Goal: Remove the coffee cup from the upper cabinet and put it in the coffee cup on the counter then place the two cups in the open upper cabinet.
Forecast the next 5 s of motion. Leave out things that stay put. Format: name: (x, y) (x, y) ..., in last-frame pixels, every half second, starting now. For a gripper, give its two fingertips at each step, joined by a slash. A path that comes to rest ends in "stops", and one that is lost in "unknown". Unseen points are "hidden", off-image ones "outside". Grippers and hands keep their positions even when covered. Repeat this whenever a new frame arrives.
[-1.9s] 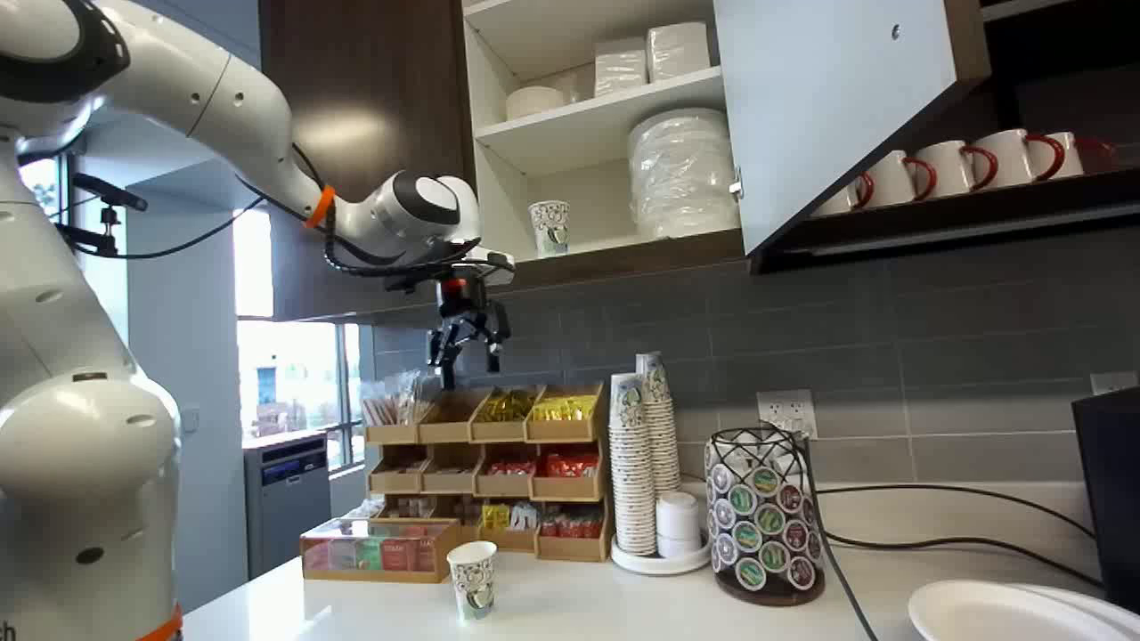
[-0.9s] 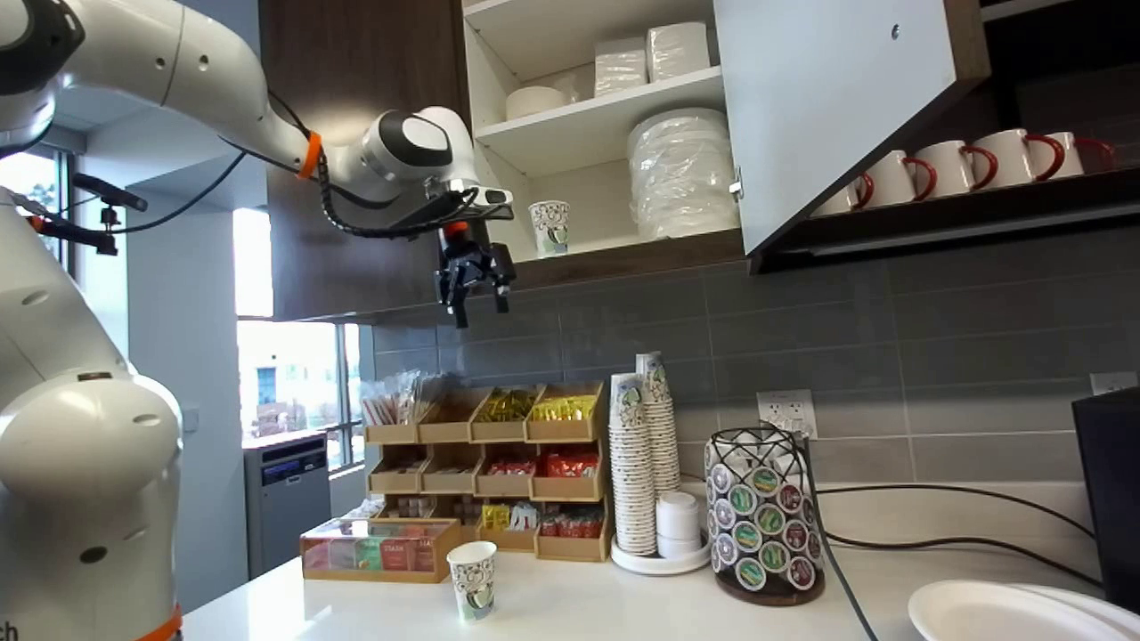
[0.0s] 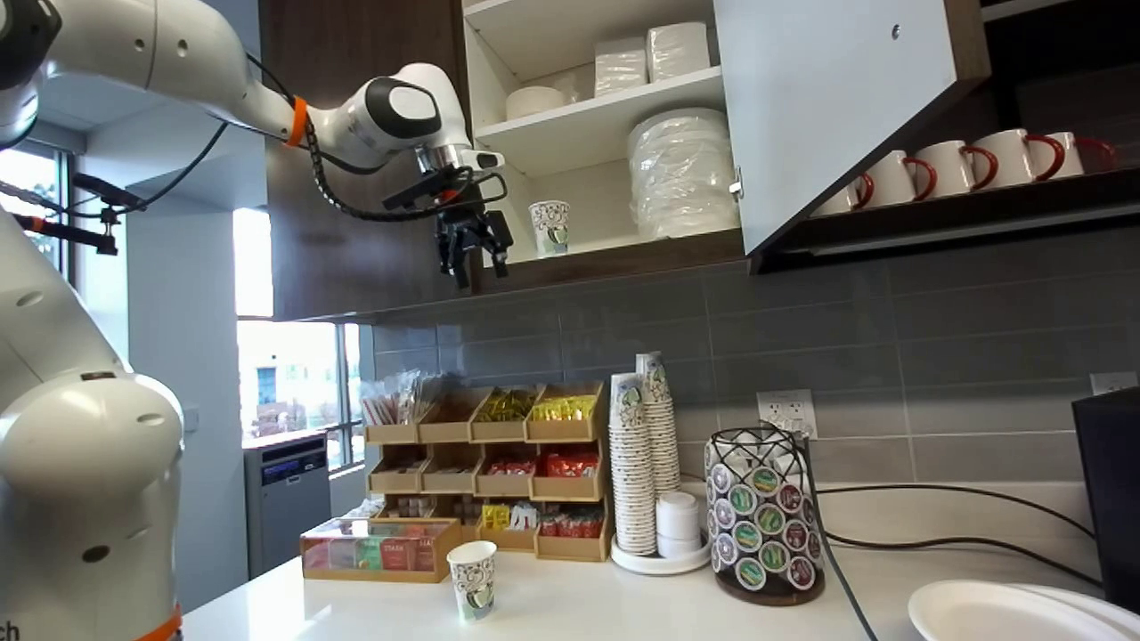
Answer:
patterned paper coffee cup: (550, 228) (550, 228) (550, 228) (550, 228) (550, 228) (550, 228) (552, 226) (549, 222) (532, 210) (504, 192) (463, 218)
gripper: (504, 276)/(468, 287) (507, 210)/(475, 217) (517, 198)/(488, 202) (525, 189)/(499, 192) (549, 194)/(526, 198) (568, 196)/(546, 200) (577, 207)/(564, 210) (567, 208)/(566, 208) (555, 189)/(555, 189) (523, 177)/(522, 176) (472, 197)/(471, 197)

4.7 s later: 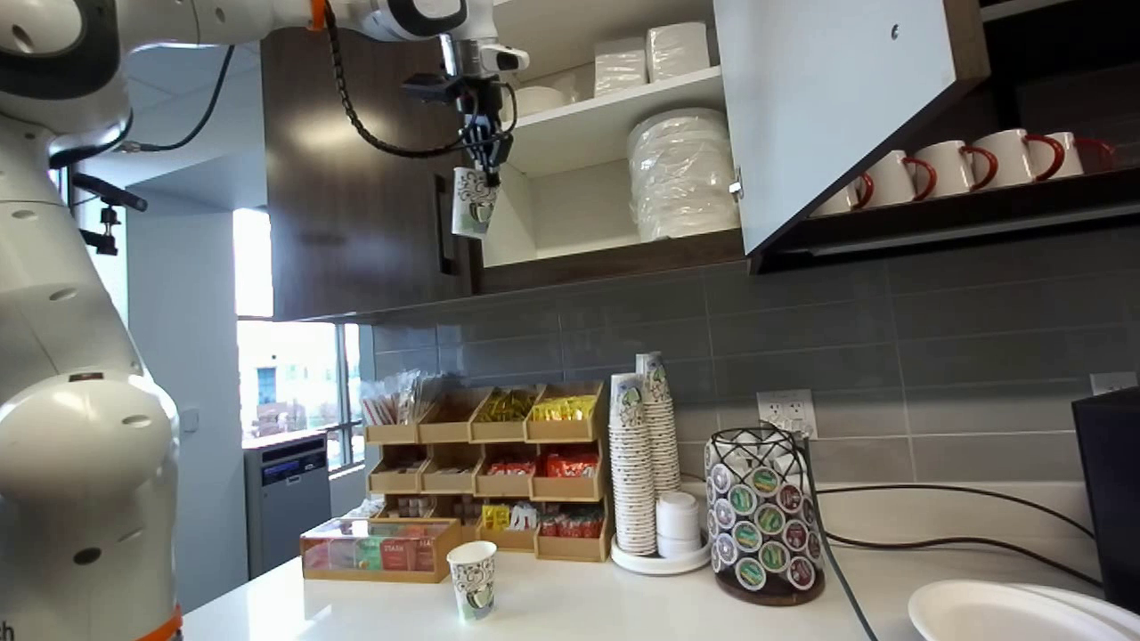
patterned paper coffee cup: (474, 203) (453, 232) (432, 260) (423, 300) (429, 355) (424, 390) (420, 401) (429, 444) (442, 476) (459, 494) (463, 513)
gripper: (495, 187)/(494, 187) (472, 199)/(471, 199) (464, 220)/(463, 220) (446, 284)/(444, 284) (456, 340)/(455, 339) (449, 367)/(448, 367) (446, 381)/(444, 381) (453, 424)/(451, 423) (461, 452)/(459, 452) (480, 469)/(479, 469) (482, 487)/(480, 487)

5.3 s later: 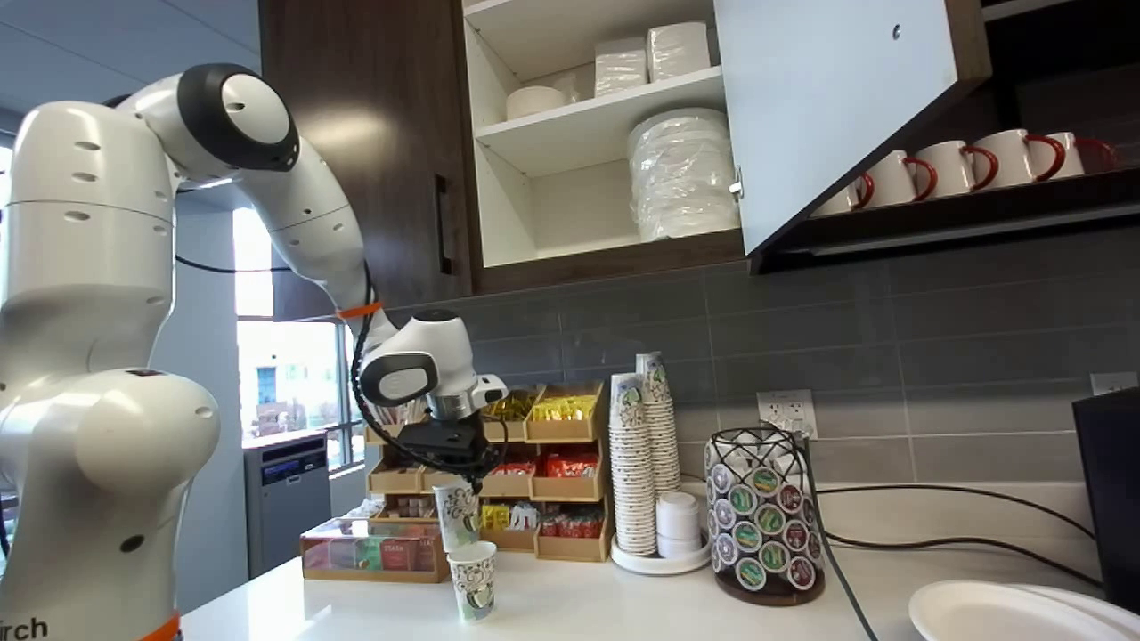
patterned paper coffee cup: (458, 516) (461, 523) (466, 525) (472, 563) (474, 572) (474, 572) (474, 572) (474, 572) (476, 572) (481, 565) (492, 521)
patterned paper coffee cup: (474, 579) (474, 579) (474, 579) (474, 579) (474, 579) (474, 579) (474, 579) (474, 579) (476, 579) (481, 572) (493, 529)
gripper: (477, 491)/(475, 490) (480, 495)/(478, 495) (485, 496)/(484, 496) (488, 505)/(479, 504) (495, 505)/(467, 501) (501, 509)/(467, 503) (507, 542)/(468, 532) (511, 552)/(475, 540) (504, 570)/(483, 562) (502, 558)/(500, 558) (521, 511)/(519, 510)

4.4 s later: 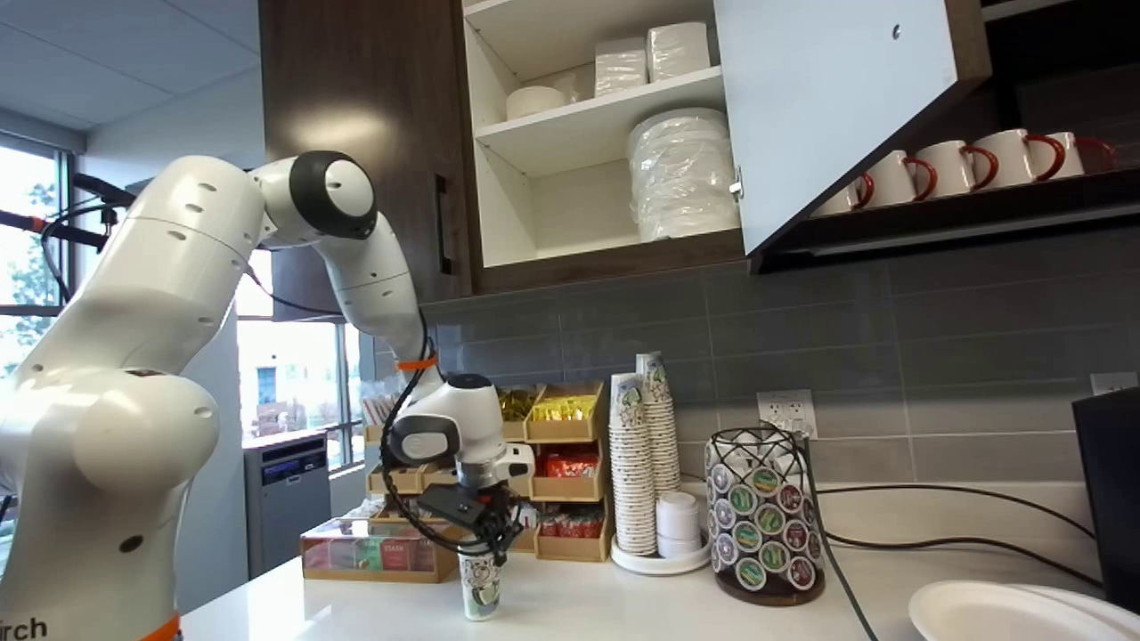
patterned paper coffee cup: (479, 573) (490, 530) (501, 487) (511, 450) (534, 415) (535, 367) (530, 345) (534, 328) (534, 310) (525, 288) (511, 254)
patterned paper coffee cup: (479, 580) (491, 537) (502, 494) (513, 457) (537, 421) (539, 373) (533, 350) (537, 333) (536, 316) (526, 294) (513, 259)
gripper: (501, 562)/(497, 561) (517, 526)/(515, 525) (529, 454)/(527, 454) (523, 439)/(521, 439) (543, 401)/(541, 401) (552, 348)/(550, 348) (543, 325)/(541, 325) (547, 313)/(546, 313) (549, 295)/(547, 295) (540, 271)/(538, 272) (528, 234)/(526, 234)

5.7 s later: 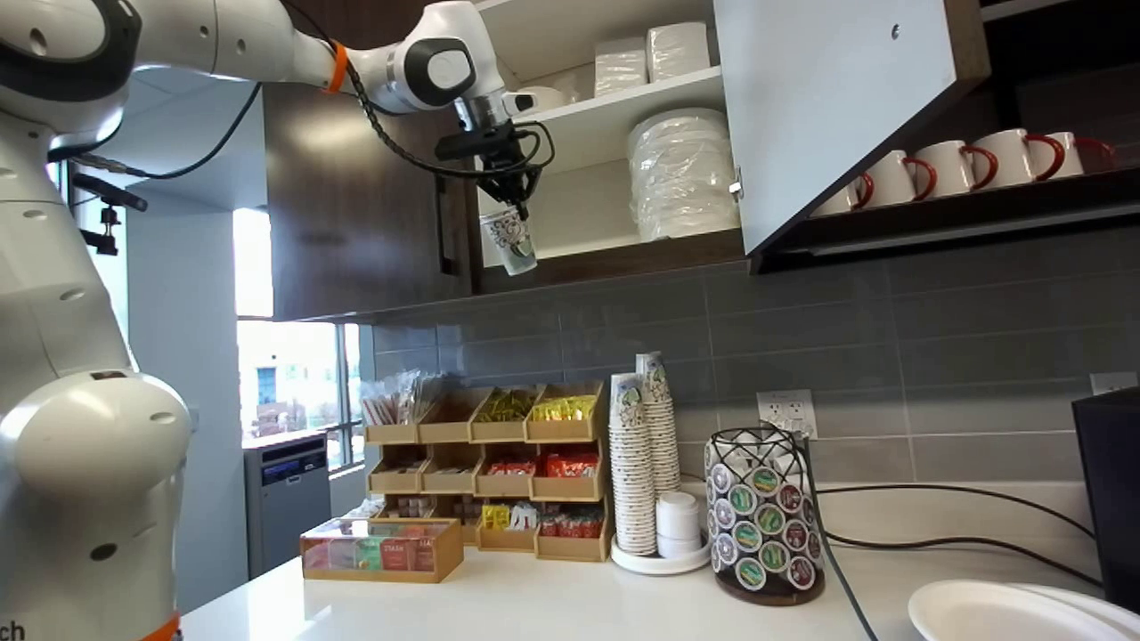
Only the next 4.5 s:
patterned paper coffee cup: (509, 239) (511, 213) (519, 215) (532, 220) (538, 224) (546, 224) stops
patterned paper coffee cup: (511, 244) (514, 218) (522, 221) (534, 225) (540, 230) (547, 230) stops
gripper: (526, 219)/(524, 219) (527, 188)/(525, 189) (535, 203)/(534, 203) (547, 207)/(546, 208) (553, 212)/(551, 212) (560, 213)/(547, 215) (569, 202)/(541, 206) (573, 175)/(543, 182) (561, 146)/(527, 155) (549, 138)/(512, 147)

